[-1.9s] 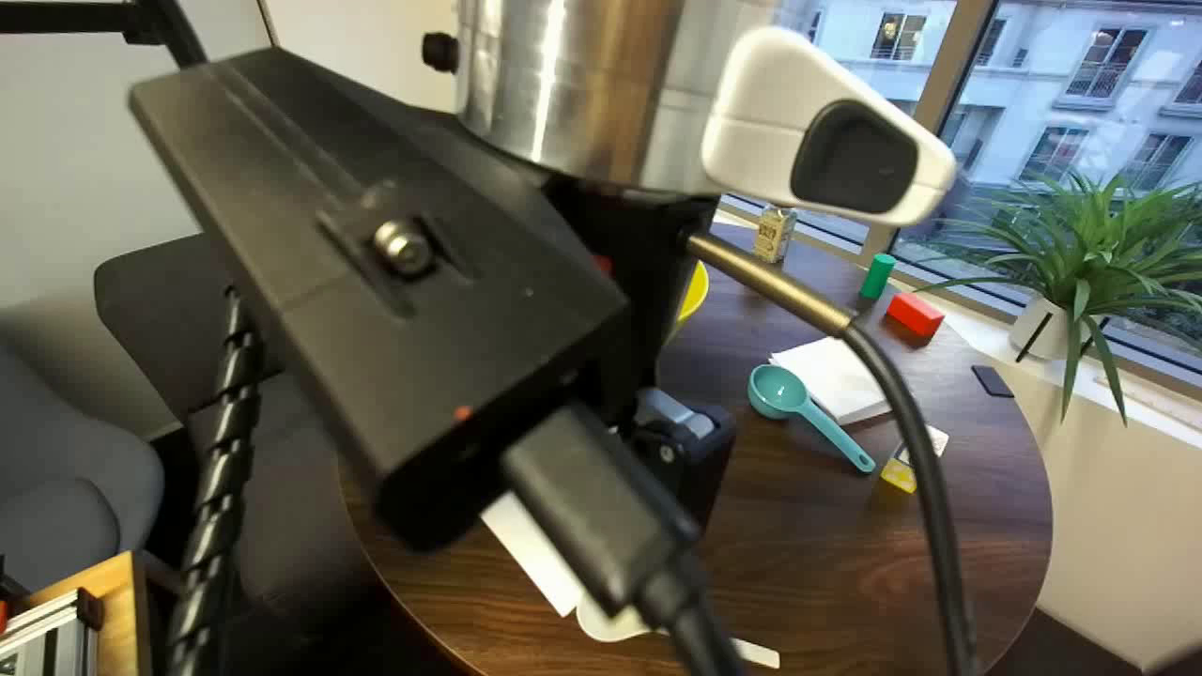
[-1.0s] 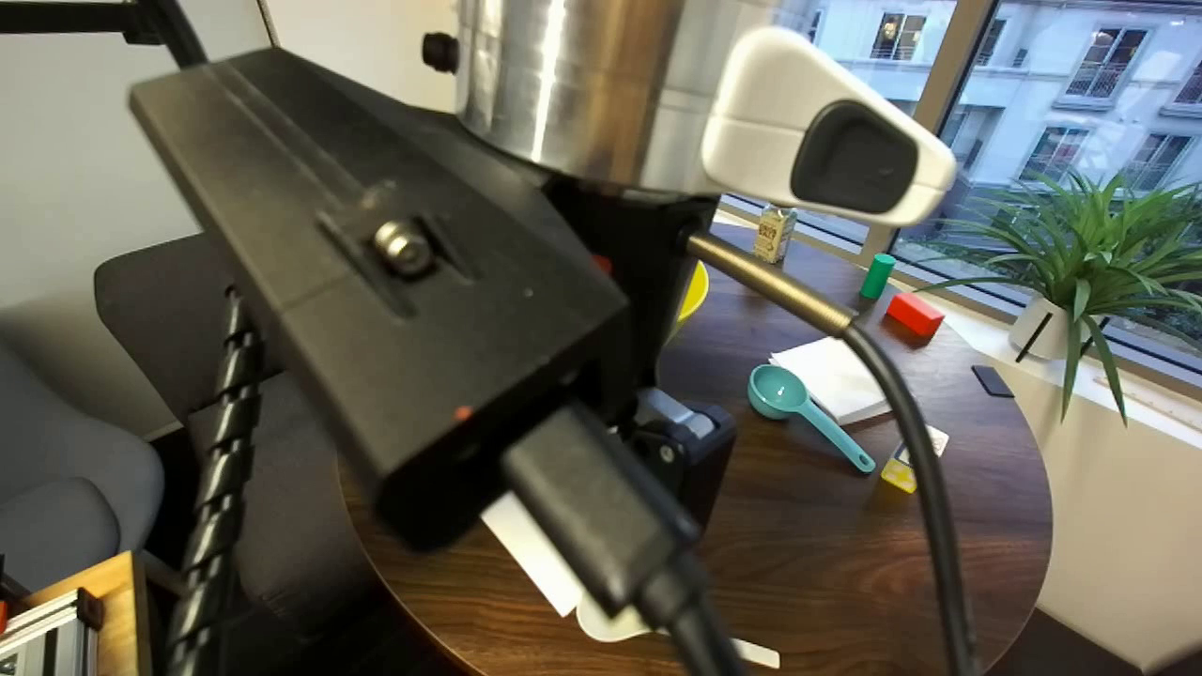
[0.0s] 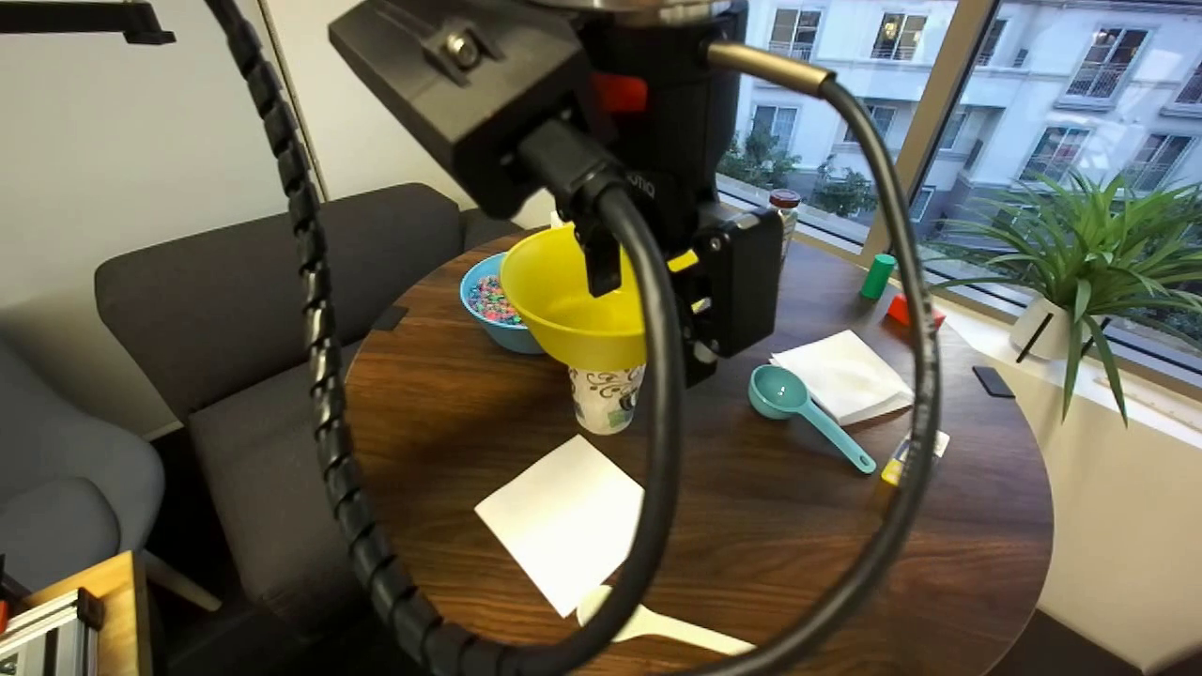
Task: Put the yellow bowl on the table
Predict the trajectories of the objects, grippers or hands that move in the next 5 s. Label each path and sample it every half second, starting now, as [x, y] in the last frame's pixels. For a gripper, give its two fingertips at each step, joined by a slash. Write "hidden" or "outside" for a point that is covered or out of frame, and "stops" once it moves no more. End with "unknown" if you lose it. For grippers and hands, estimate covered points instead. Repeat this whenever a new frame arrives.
yellow bowl: [605, 295] [605, 295] [605, 295] [602, 294] [597, 290] [624, 288] [651, 281] [653, 269] [656, 267] [707, 290] [737, 333]
gripper: [695, 374]/[607, 294] [675, 352]/[608, 275] [662, 357]/[604, 277] [644, 351]/[616, 311] [634, 333]/[630, 326] [664, 314]/[660, 308] [720, 303]/[716, 296] [708, 286]/[704, 280] [716, 292]/[712, 285] [753, 315]/[749, 307] [778, 374]/[775, 365]

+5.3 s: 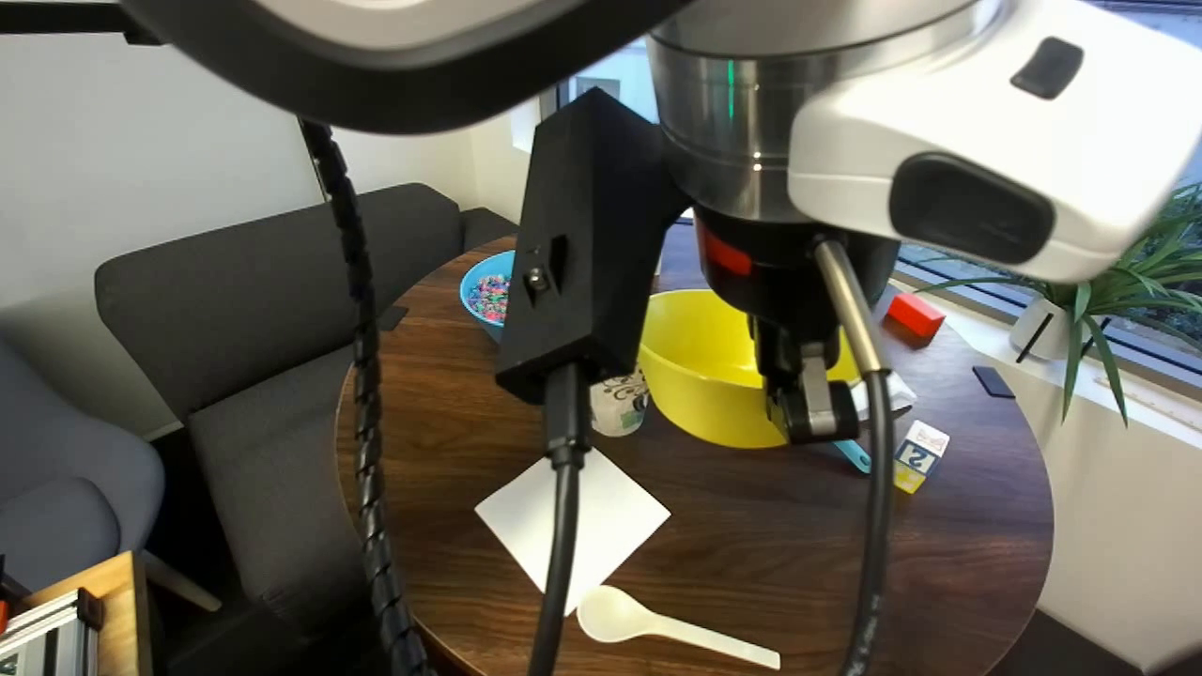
yellow bowl: [746, 366] [742, 422] [704, 471] [709, 488] [713, 505] [717, 520] [712, 519] [714, 513] stops
gripper: [783, 409]/[781, 400] [777, 479]/[776, 469] [723, 534]/[723, 524] [704, 572]/[703, 561] [734, 592]/[732, 581] [742, 597]/[740, 586] [734, 613]/[732, 605] [753, 629]/[738, 574] [796, 612]/[754, 486] [759, 549]/[734, 424] [720, 451]/[709, 349]

